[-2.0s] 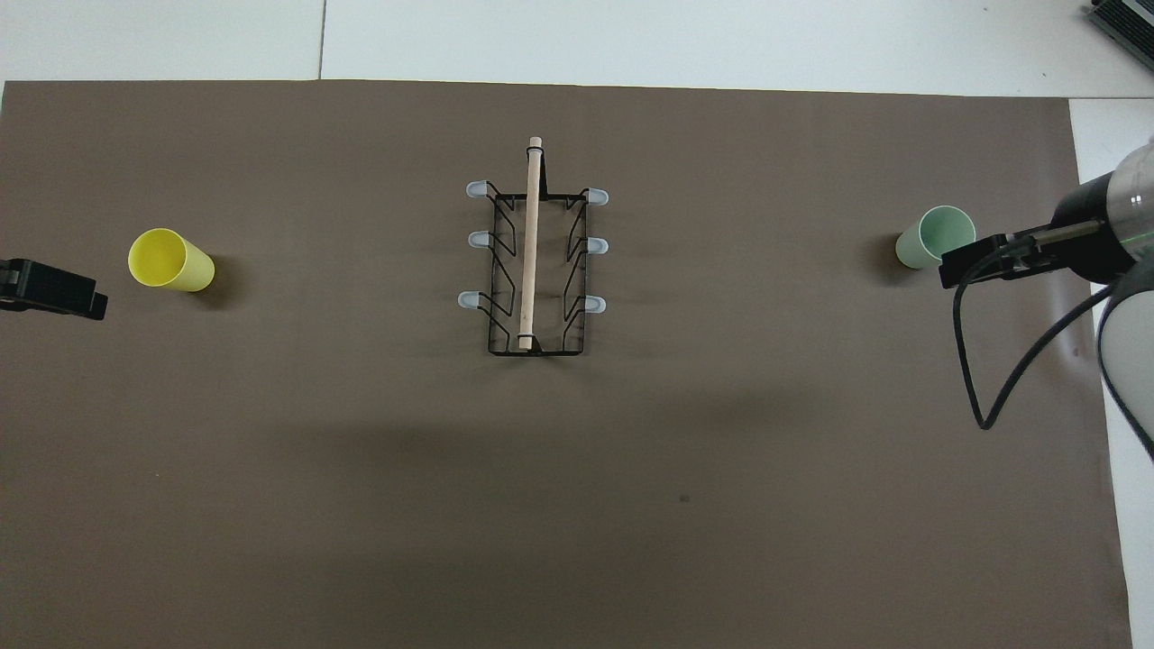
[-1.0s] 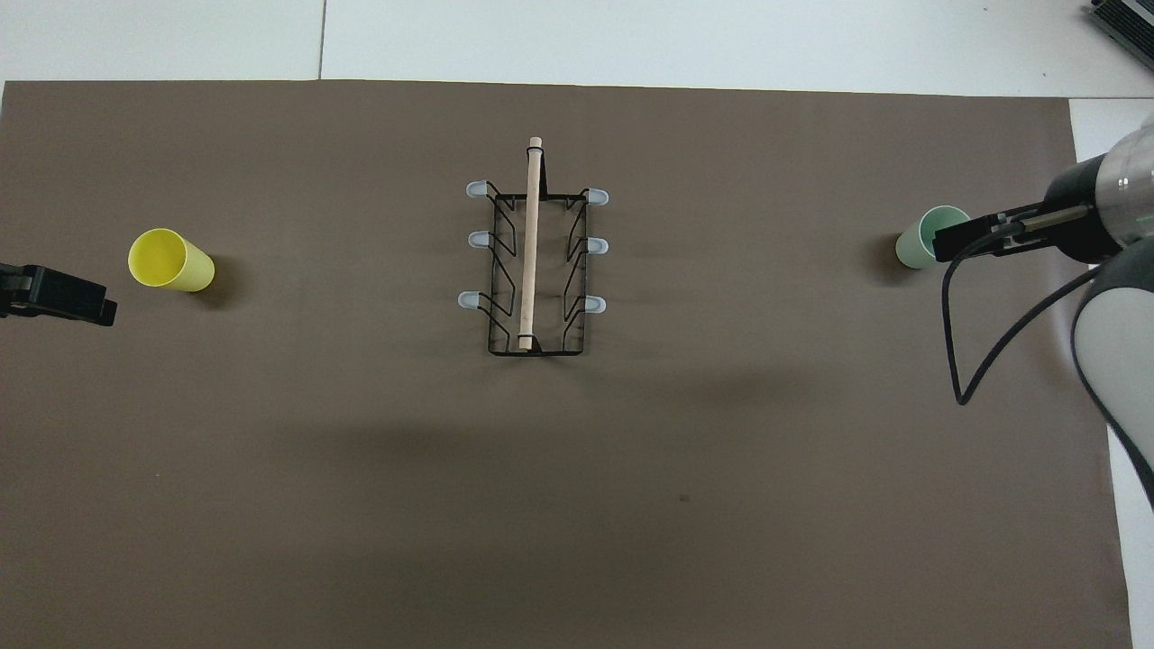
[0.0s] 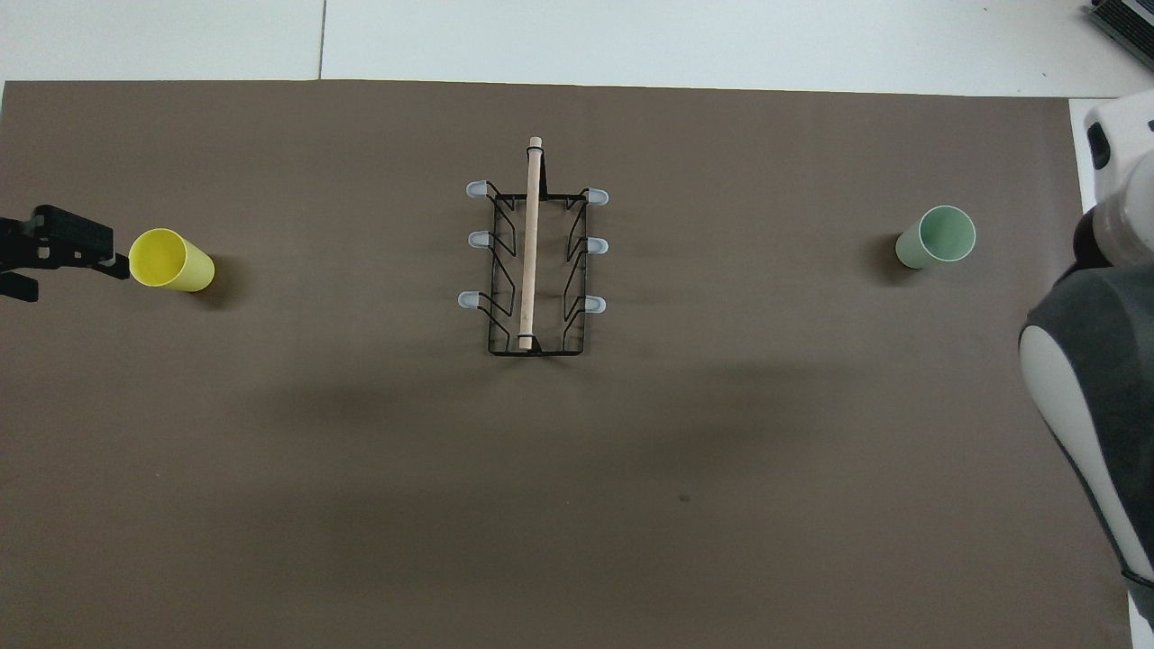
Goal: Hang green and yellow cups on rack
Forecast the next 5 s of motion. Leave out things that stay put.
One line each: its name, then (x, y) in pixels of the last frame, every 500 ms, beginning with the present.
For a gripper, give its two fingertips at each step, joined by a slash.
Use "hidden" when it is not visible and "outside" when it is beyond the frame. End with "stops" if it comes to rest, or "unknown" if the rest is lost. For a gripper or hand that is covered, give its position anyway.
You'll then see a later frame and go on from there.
yellow cup: (171, 260) (171, 260) (171, 260) (171, 260) (171, 260) (171, 260) (172, 258) (175, 257) (179, 230) (176, 189) (185, 179)
pale green cup: (936, 238) (936, 238) hidden (936, 238) (936, 238) (936, 238) (936, 238) (940, 239) (950, 244) stops
robot's left gripper: (118, 268)/(33, 290) (112, 205)/(59, 270) (112, 201)/(84, 271) (89, 205)/(86, 272) (100, 228)/(110, 288) (131, 245)/(148, 300) (164, 243)/(189, 294) (180, 235)/(204, 290) (193, 217)/(211, 260) (184, 157)/(192, 207) (194, 143)/(177, 194)
robot's right gripper: (1106, 237)/(1047, 315) (1110, 241)/(1102, 333) (972, 230)/(988, 307) (900, 231)/(920, 295) (873, 231)/(896, 290) (894, 224)/(919, 280) (907, 222)/(937, 275) (920, 216)/(954, 267) (929, 227)/(954, 261) (931, 229)/(951, 265) (928, 228)/(935, 271)

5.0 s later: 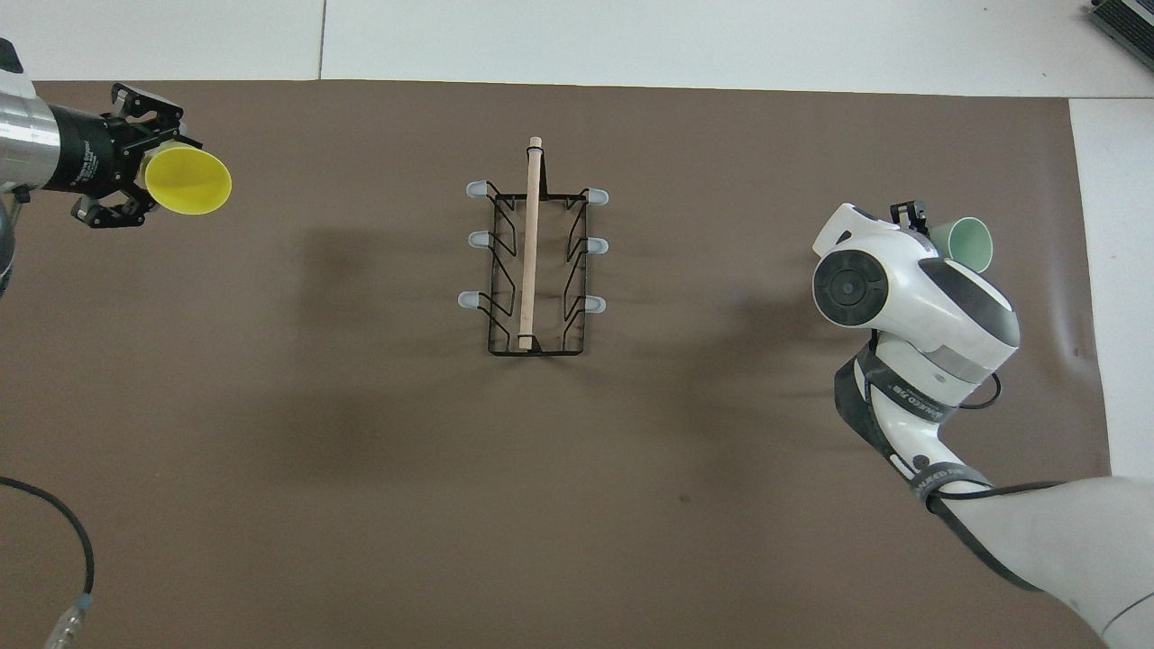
yellow cup: (186, 178) (204, 205) (272, 195) (336, 219) (395, 246) (426, 258) (448, 271) (474, 293) (485, 310) stops
pale green cup: (957, 247) hidden (885, 256) (827, 243) (773, 228) (749, 227) (685, 238) (616, 255) (593, 265) (580, 276) (583, 292)
robot's left gripper: (193, 143)/(175, 194) (215, 164)/(179, 209) (288, 157)/(251, 193) (363, 179)/(322, 206) (422, 219)/(379, 239) (448, 230)/(407, 247) (463, 236)/(421, 252) (488, 265)/(445, 282) (506, 283)/(442, 306) (441, 264)/(364, 279) (240, 249)/(152, 244)
robot's right gripper: (929, 228)/(935, 272) (927, 233)/(920, 283) (884, 239)/(864, 285) (801, 229)/(780, 272) (745, 198)/(726, 243) (752, 189)/(731, 237) (645, 203)/(615, 246) (612, 220)/(581, 260) (572, 237)/(542, 274) (573, 239)/(543, 275) (578, 262)/(549, 298)

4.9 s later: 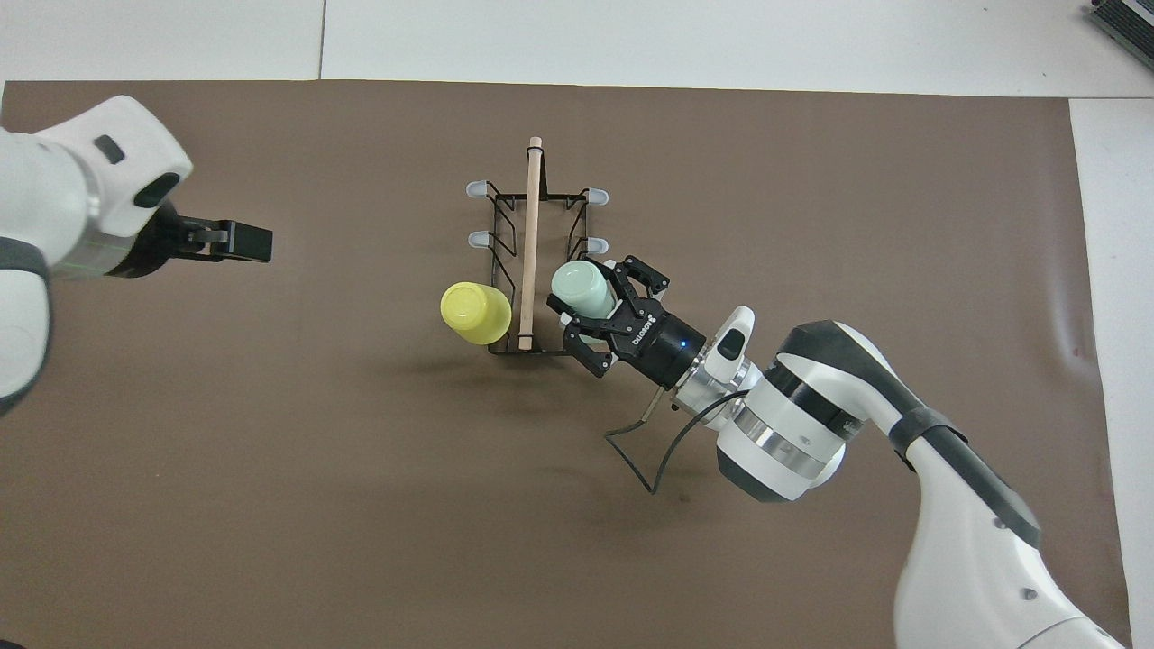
robot's left gripper: (261, 249)/(174, 246) (149, 271)/(57, 258) (135, 293)/(42, 276) (132, 295)/(34, 285) stops
robot's right gripper: (578, 260)/(549, 296) (579, 275)/(552, 312) (579, 279)/(552, 315) (579, 279)/(552, 315) (579, 279)/(552, 315) (579, 279)/(552, 315) (589, 278)/(555, 322) (607, 265)/(563, 312) (614, 261)/(563, 309) (638, 236)/(587, 293) (701, 195)/(665, 268)

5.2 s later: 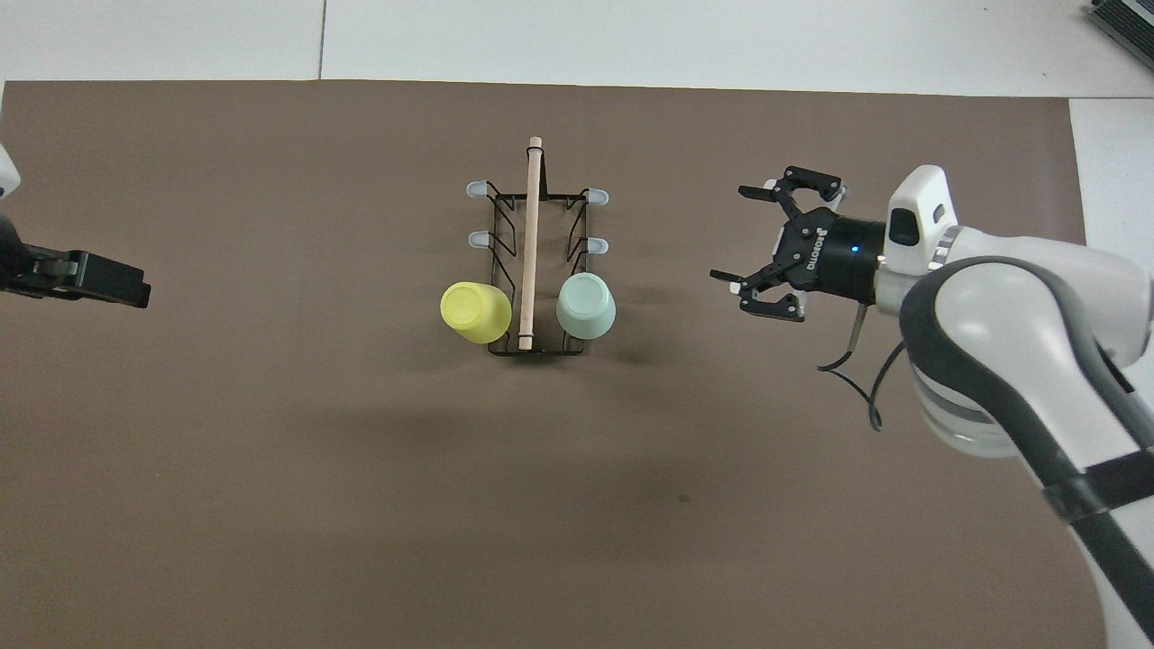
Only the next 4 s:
robot's left gripper: (138, 295)/(40, 287) (138, 295)/(40, 287) (138, 295)/(40, 287) (138, 295)/(40, 287) (125, 293)/(26, 287) (119, 293)/(20, 288) stops
robot's right gripper: (740, 195)/(714, 271) (842, 229)/(821, 305) (909, 267)/(866, 325) (981, 288)/(921, 338) (1032, 289)/(956, 326) (1056, 283)/(972, 310) (1058, 284)/(973, 305) (1030, 286)/(944, 304) (1028, 284)/(942, 302)

